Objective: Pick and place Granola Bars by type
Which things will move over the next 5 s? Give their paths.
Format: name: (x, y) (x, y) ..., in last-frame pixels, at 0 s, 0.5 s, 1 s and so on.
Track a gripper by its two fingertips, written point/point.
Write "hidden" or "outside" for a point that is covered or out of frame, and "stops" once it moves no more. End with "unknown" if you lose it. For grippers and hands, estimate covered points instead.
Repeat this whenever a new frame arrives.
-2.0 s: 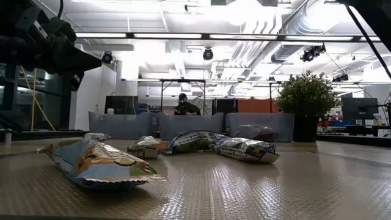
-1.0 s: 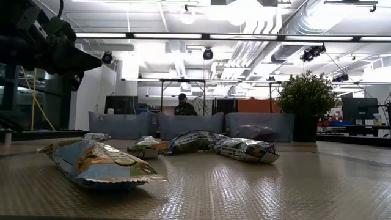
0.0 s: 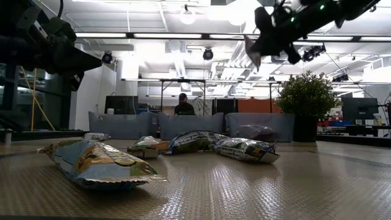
reddish-brown wrapped granola bar: (252, 52) (250, 79) (249, 98) (254, 119) (260, 127) (260, 130) stops
robot's right gripper: (247, 52)/(249, 54) (247, 84)/(249, 84) (244, 101)/(245, 101) (256, 120)/(257, 119) (260, 121)/(261, 121) (257, 122)/(259, 121) (243, 108)/(248, 107) (212, 39)/(216, 47) outside outside outside

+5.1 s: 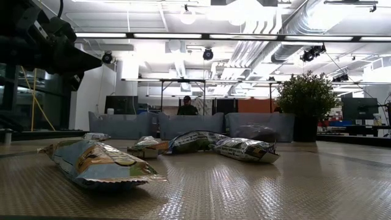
robot's right gripper: outside (230, 34)/(244, 43) (224, 85)/(244, 93) (223, 108)/(249, 117) (216, 106)/(246, 117) (216, 127)/(246, 135) (216, 148)/(247, 153) (224, 168)/(249, 170) (223, 170)/(244, 172) (225, 171)/(245, 172) (234, 172)/(243, 172)

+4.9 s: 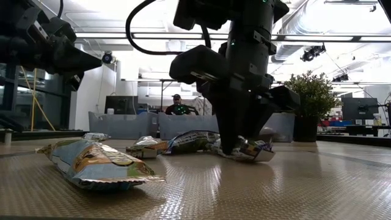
green and silver wrapped granola bar: (241, 149) (243, 142) (241, 112) (205, 63) (163, 25) (143, 5) hidden hidden (186, 15) (186, 49) (194, 96)
robot's right gripper: (234, 172)/(243, 173) (240, 150)/(248, 151) (236, 119)/(244, 122) (195, 63)/(201, 68) (156, 21)/(161, 27) outside outside outside (183, 11)/(185, 13) (183, 45)/(185, 46) (189, 99)/(191, 99)

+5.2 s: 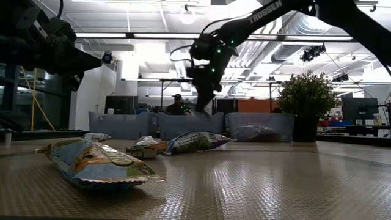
green and silver wrapped granola bar: (198, 112) (199, 134) (199, 134) (199, 134) (199, 134) (199, 134) (199, 134) (199, 134) (199, 134) (199, 134) hidden
robot's right gripper: (197, 110)/(198, 110) (201, 113)/(202, 112) (197, 110)/(199, 110) (184, 55)/(187, 60) outside outside (188, 26)/(183, 40) (195, 91)/(181, 95) (194, 121)/(181, 121) (186, 128)/(175, 128) (187, 152)/(176, 150)

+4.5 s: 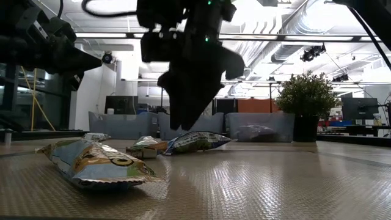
green and purple wrapped granola bar: (197, 142) (197, 142) (197, 142) (199, 140) (183, 104) (148, 45) (138, 10) (177, 15) (200, 32) (202, 63) (203, 94)
robot's right gripper: (186, 128)/(175, 128) (187, 152)/(176, 150) (189, 157)/(181, 156) (187, 154)/(183, 153) (180, 118)/(178, 117) (119, 29)/(122, 34) outside outside (192, 39)/(195, 40) (183, 90)/(184, 91) (193, 103)/(194, 103)

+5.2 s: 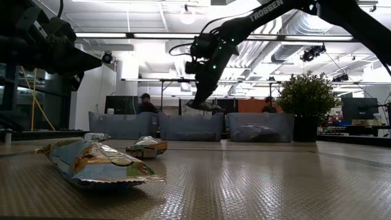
green and purple wrapped granola bar: (204, 107) (194, 109) (194, 109) (194, 113) (193, 130) stops
robot's right gripper: (193, 107)/(194, 107) (182, 108)/(182, 108) (182, 108)/(183, 108) (182, 107)/(183, 108) (181, 104)/(183, 105) (175, 54)/(176, 62) outside/(178, 11) outside outside outside (289, 2)/(287, 14)

